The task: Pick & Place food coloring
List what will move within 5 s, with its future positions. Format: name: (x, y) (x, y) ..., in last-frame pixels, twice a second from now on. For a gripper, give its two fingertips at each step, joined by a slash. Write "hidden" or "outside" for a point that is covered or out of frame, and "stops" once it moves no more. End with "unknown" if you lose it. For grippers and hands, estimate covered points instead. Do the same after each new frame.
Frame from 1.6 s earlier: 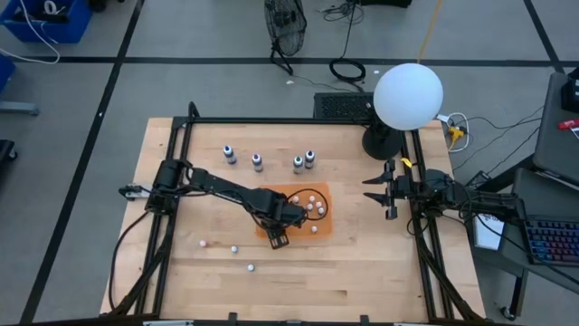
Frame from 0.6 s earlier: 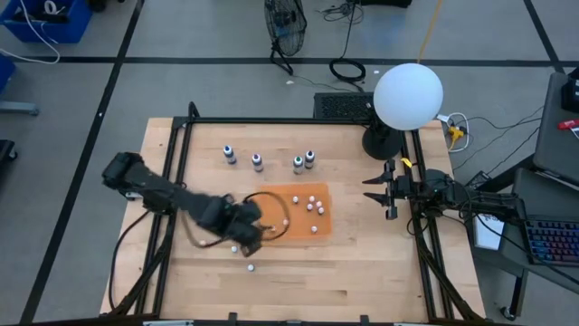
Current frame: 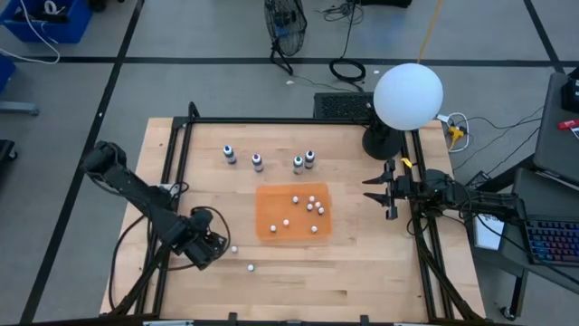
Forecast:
robot's left gripper: (202, 234)/(215, 239) (200, 242)/(213, 246) (198, 242)/(210, 247) (202, 243)/(208, 245) (231, 235)/(234, 237) (282, 210)/(283, 214) (301, 217)/(302, 221) (298, 224)/(299, 228) (298, 222)/(300, 231) (297, 214)/(299, 225) (256, 230)/(260, 240)

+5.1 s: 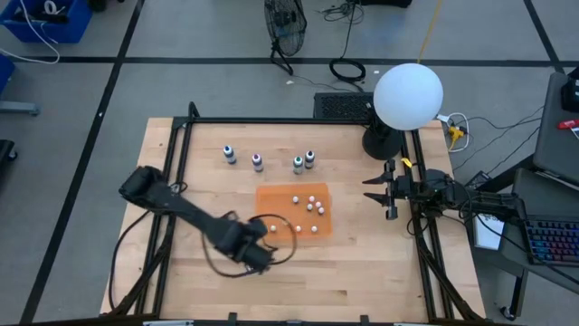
robot's left gripper: (245, 234)/(251, 243) (231, 238)/(241, 249) (231, 243)/(241, 253) (228, 241)/(239, 252) (232, 244)/(239, 252) (238, 248)/(240, 251) (256, 219)/(258, 223) (270, 214)/(272, 218) (271, 222)/(273, 225) (269, 216)/(275, 227) (255, 236)/(258, 247)

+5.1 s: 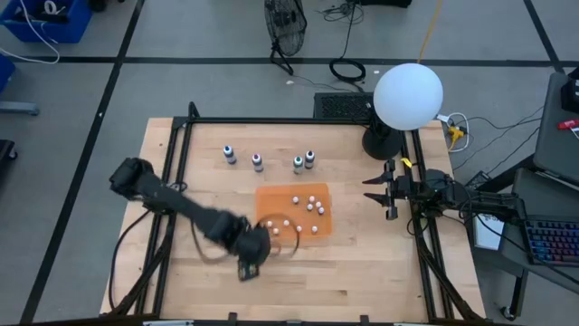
robot's left gripper: (253, 248)/(255, 258) (252, 264)/(252, 275) (252, 263)/(253, 274) (250, 260)/(251, 270) (252, 260)/(252, 266) (262, 247)/(262, 252) (298, 213)/(298, 218) (297, 218)/(297, 222) (298, 223)/(298, 227) (297, 226)/(297, 230) (298, 219)/(298, 236)

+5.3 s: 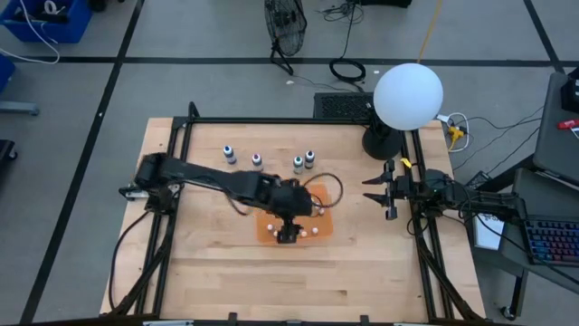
dark-capped food coloring bottle: (309, 159) (309, 159) (309, 159) (309, 159) (309, 159) (309, 159) (309, 159) hidden (308, 152) (310, 161) (315, 178)
robot's left gripper: (305, 209)/(304, 228) (276, 200)/(272, 220) (239, 177)/(239, 195) (234, 176)/(236, 192) stops
robot's right gripper: (361, 194)/(361, 184) (361, 194)/(361, 184) (362, 185)/(363, 176) (363, 186)/(362, 179) (357, 164)/(360, 156) (312, 160)/(317, 143) (304, 161)/(307, 145) (305, 163)/(308, 148) (307, 155)/(308, 149) (313, 179)/(313, 171) (319, 192)/(320, 185)

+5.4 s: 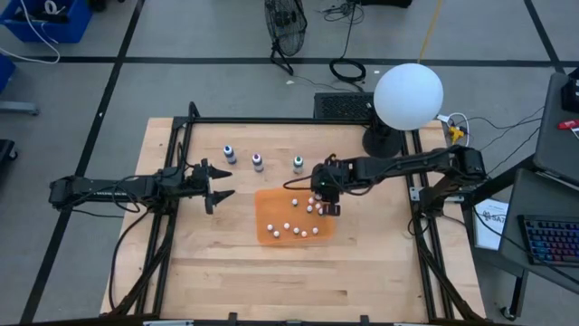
green-capped food coloring bottle: (298, 165) (298, 165) (298, 165) (298, 165) (298, 165) (298, 165) hidden hidden (304, 168) (309, 166) (311, 162)
robot's right gripper: (318, 193)/(318, 186) (318, 196)/(318, 189) (316, 198)/(317, 187) (310, 175)/(313, 158) (299, 150)/(302, 134) (296, 159)/(297, 144) (302, 170)/(302, 155) (301, 164)/(303, 150) (294, 159)/(296, 145) (298, 159)/(304, 147) (312, 169)/(318, 157)

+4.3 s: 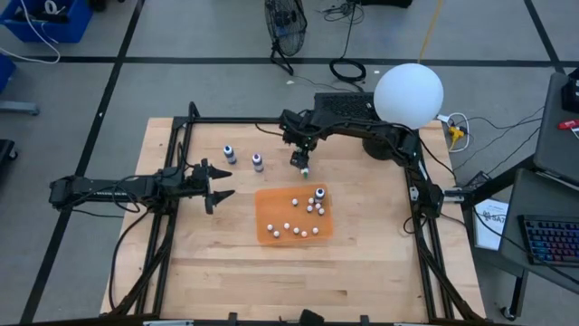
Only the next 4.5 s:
green-capped food coloring bottle: (305, 168) (314, 164) (308, 160) (294, 157) (288, 151) (292, 181) (294, 196) stops
robot's left gripper: (234, 174)/(236, 191) (234, 174)/(236, 191) (234, 174)/(236, 191) (234, 174)/(236, 191) (234, 174)/(236, 191) (234, 174)/(236, 191) (229, 161)/(232, 178) (229, 159)/(233, 174) (258, 176)/(262, 195) (291, 188)/(292, 210)
robot's right gripper: (298, 156)/(304, 143) (306, 166)/(313, 154) (316, 171)/(322, 159) (311, 163)/(312, 161) (304, 150)/(304, 148) (310, 182)/(310, 180) (312, 199)/(312, 197) stops

